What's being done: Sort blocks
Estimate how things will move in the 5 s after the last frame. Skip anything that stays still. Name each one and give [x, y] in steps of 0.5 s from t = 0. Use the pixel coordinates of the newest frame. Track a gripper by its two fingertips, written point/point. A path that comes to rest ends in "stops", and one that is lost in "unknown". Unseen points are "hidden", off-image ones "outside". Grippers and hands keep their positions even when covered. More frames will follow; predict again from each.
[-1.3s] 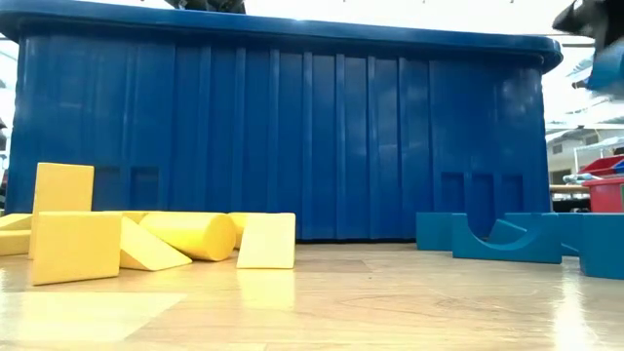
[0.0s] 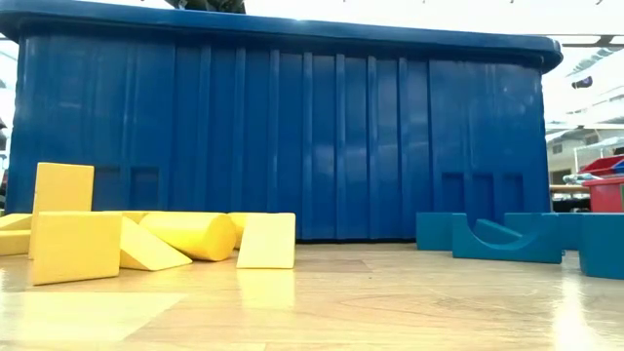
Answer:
teal triangular block: hidden hidden hidden hidden hidden hidden hidden [598, 34] [607, 155] [621, 209] hidden
right gripper: outside outside outside outside outside outside outside [581, 29]/[610, 27] [605, 148]/[622, 154] [609, 172]/[622, 175] outside

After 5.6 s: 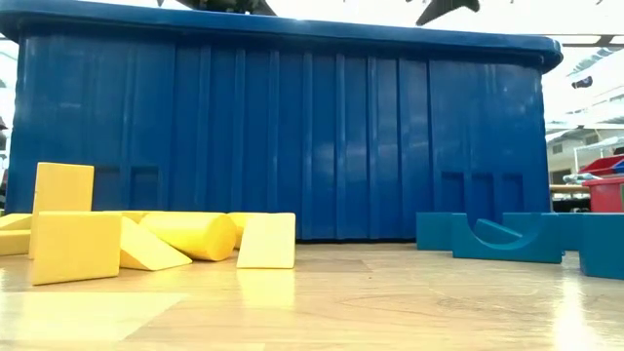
teal triangular block: hidden hidden hidden hidden hidden hidden hidden [581, 2] [606, 141] [606, 184] [606, 202]
right gripper: [417, 24]/[478, 12] outside outside outside outside outside outside outside [606, 115]/[621, 121] outside outside

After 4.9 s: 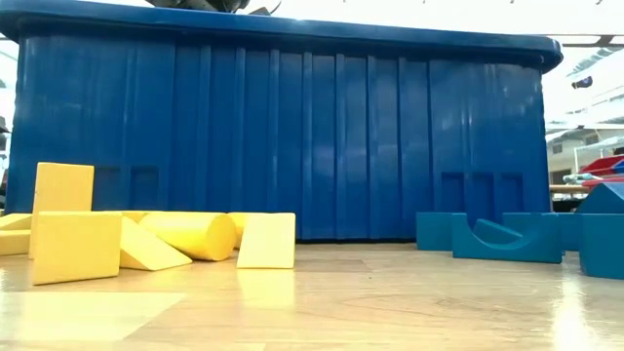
large blue plastic bin: [281, 127] [281, 127] [281, 127] [281, 127] [281, 127] [281, 127] [281, 127] [281, 121] [287, 104] [305, 105] [319, 103]
left gripper: outside outside outside outside outside outside outside [152, 50]/[172, 43] [161, 35]/[174, 31] outside outside
right gripper: outside outside outside outside outside outside [447, 38]/[468, 46] [458, 42]/[481, 57] [464, 29]/[478, 36] outside outside

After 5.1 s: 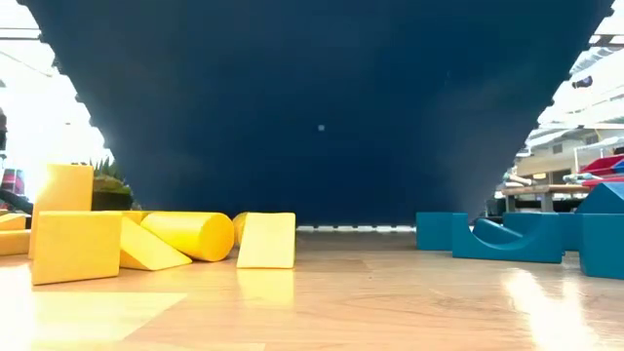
large blue plastic bin: [320, 102] [325, 103] [331, 107] [329, 128] stops
left gripper: outside outside outside [204, 73]/[213, 70] [223, 18]/[236, 41] outside outside outside outside outside outside
right gripper: outside outside outside [469, 53]/[487, 59] [456, 45]/[488, 33] outside outside outside outside outside outside

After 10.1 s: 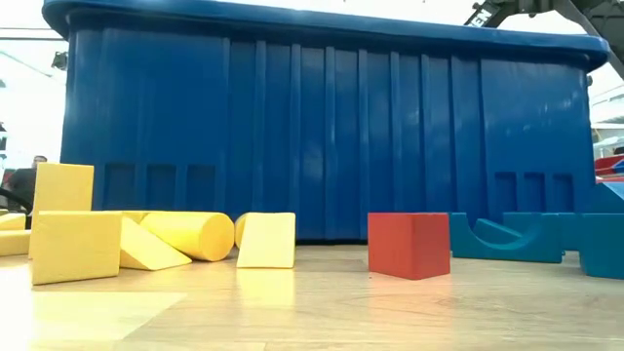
red rectangular block: hidden hidden hidden [445, 38] [433, 45] [446, 91] [490, 167] [509, 211] [506, 225] [503, 240] [502, 247]
right gripper: outside outside outside [429, 21]/[454, 31] [419, 30]/[441, 42] [431, 78]/[457, 93] [470, 154]/[509, 173] outside outside outside outside

